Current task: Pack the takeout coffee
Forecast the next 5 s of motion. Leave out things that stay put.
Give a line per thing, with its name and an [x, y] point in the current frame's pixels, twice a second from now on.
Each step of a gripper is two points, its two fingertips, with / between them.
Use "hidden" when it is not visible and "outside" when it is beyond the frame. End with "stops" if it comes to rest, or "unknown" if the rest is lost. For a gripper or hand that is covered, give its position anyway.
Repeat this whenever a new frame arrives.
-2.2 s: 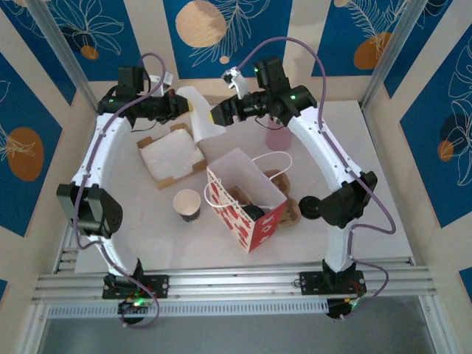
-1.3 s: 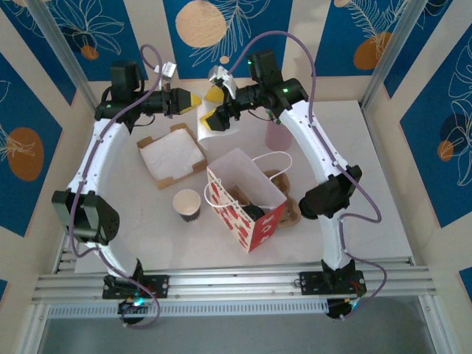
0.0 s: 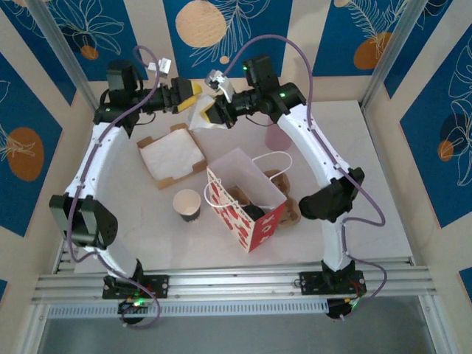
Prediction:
white paper napkin: [206, 114] [226, 128] [236, 164] [237, 174] [234, 178] [230, 183] [229, 184] [228, 184] [228, 187] [229, 191] [229, 193]
robot's left gripper: [197, 99]/[202, 90] [172, 106]/[188, 100] [190, 155]/[209, 155] [188, 173]/[207, 174] [189, 172]/[208, 174] [189, 175]/[208, 176] [186, 174]/[205, 175] [176, 176]/[197, 176] [176, 177]/[197, 176] [177, 177]/[197, 176] [180, 180]/[195, 178]
robot's right gripper: [201, 116]/[201, 115] [223, 131]/[224, 130] [234, 166]/[234, 165] [235, 174]/[236, 173] [230, 178]/[231, 177] [226, 182]/[228, 181] [222, 182]/[223, 181] [219, 177]/[220, 177] [220, 180]/[228, 178] [221, 178]/[235, 173] [224, 167]/[240, 161]

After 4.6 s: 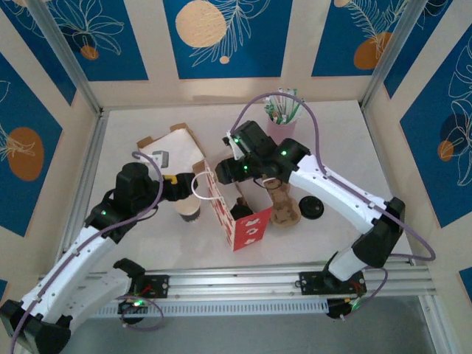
white paper napkin: [229, 192] [229, 193] [229, 193] [238, 189] [242, 186] stops
red flowered paper bag: [239, 198] [239, 198] [239, 198] [246, 195] [249, 194] stops
robot's left gripper: [177, 177]/[196, 176] [184, 182]/[198, 180] [198, 182]/[211, 180] [211, 173]/[223, 172] [216, 166]/[229, 166] [183, 167]/[206, 169] [147, 182]/[173, 181] [132, 183]/[162, 181] [121, 181]/[149, 175] [127, 180]/[154, 179] [128, 172]/[155, 171]
robot's right gripper: [221, 174]/[235, 169] [232, 160]/[248, 154] [288, 147]/[303, 148] [302, 162]/[314, 166] [297, 160]/[313, 163] [302, 167]/[324, 166] [311, 178]/[336, 179] [314, 175]/[340, 179] [330, 167]/[354, 178] [331, 164]/[353, 175] [321, 162]/[344, 171]

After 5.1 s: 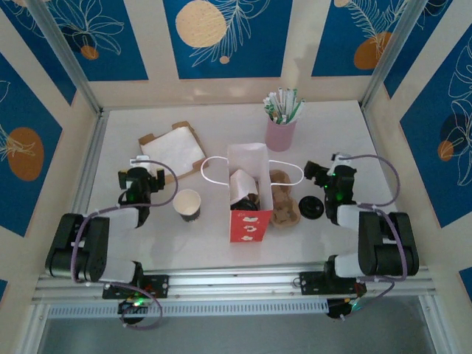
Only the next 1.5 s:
robot's right gripper: [312, 162]/[336, 169] [303, 166]/[327, 168] [302, 165]/[326, 167] [299, 165]/[323, 165]

